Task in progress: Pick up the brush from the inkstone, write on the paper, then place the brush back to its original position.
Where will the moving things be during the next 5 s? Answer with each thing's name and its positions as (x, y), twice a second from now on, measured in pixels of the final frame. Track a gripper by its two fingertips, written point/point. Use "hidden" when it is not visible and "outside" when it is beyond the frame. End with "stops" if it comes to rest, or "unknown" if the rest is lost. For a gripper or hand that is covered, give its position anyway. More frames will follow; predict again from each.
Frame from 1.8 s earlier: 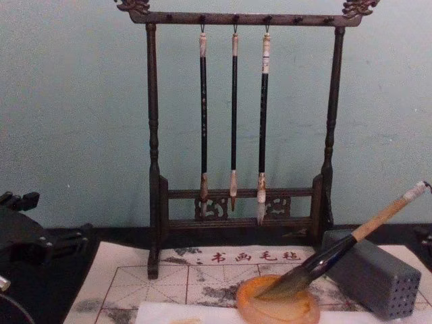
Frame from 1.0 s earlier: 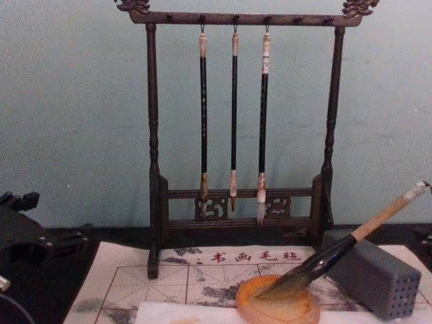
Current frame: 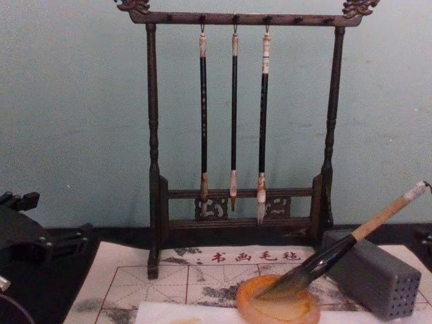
robot's right gripper: (419, 230)/outside (419, 230)/outside (418, 228)/outside (401, 228)/outside (390, 216)/outside (385, 210)/(425, 242) (376, 198)/(411, 235) (368, 189)/(396, 231) (364, 184)/(390, 228) (356, 186)/(382, 229) (355, 185)/(380, 229)

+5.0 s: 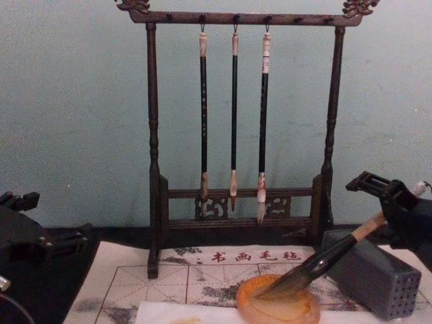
large calligraphy brush with wooden handle: (341, 244) (341, 244) (341, 244) (342, 236) (343, 228) (347, 208) (349, 184) (349, 174) (354, 182) (365, 189) (383, 197)
robot's right gripper: (355, 185)/(380, 229) (356, 187)/(379, 227) (362, 197)/(373, 217) (366, 203)/(371, 212) (368, 198)/(372, 207) (370, 167)/(375, 174) (360, 126)/(366, 131) (347, 119)/(354, 121) (346, 121)/(353, 122) (350, 134)/(356, 132) (370, 131)/(375, 129)

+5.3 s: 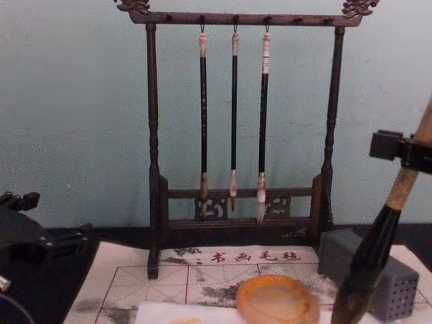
large calligraphy brush with wooden handle: (394, 205) (393, 238) (388, 255) (381, 269) (377, 278) (379, 291) (393, 305) (411, 318) (428, 323) (425, 296) (407, 238)
robot's right gripper: (375, 140)/(380, 137) (369, 170)/(372, 166) (361, 197)/(363, 190) (351, 206)/(354, 200) (345, 215)/(348, 208) (346, 228)/(349, 220) (358, 239)/(360, 230) (373, 250)/(374, 240) (387, 260)/(386, 248) (400, 252)/(398, 240) (387, 164)/(388, 159)

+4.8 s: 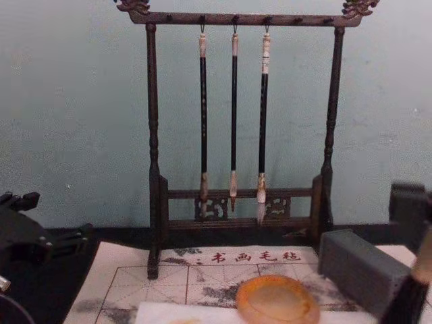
large calligraphy brush with wooden handle: (421, 275) (388, 191) (359, 157) (347, 176) (342, 205) (338, 227) (336, 237) (336, 240) (337, 244) (338, 248) (338, 248)
robot's right gripper: (395, 205)/(394, 196) (376, 111)/(379, 111) (364, 90)/(370, 96) (363, 126)/(369, 134) (361, 165)/(367, 174) (358, 188)/(364, 196) (358, 198)/(363, 206) (358, 202)/(364, 211) (355, 199)/(365, 213) (347, 189)/(372, 222) (345, 185)/(376, 227)

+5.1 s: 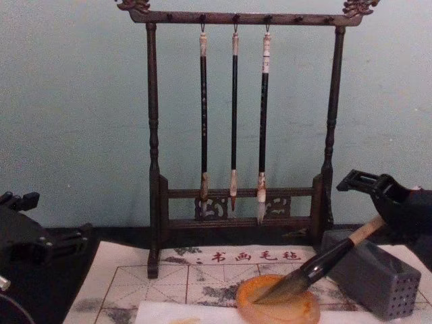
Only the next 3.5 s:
robot's right gripper: (346, 185)/(377, 227) (365, 193)/(400, 230) (356, 210)/(397, 219) (339, 253)/(381, 238) (333, 278)/(374, 251) stops

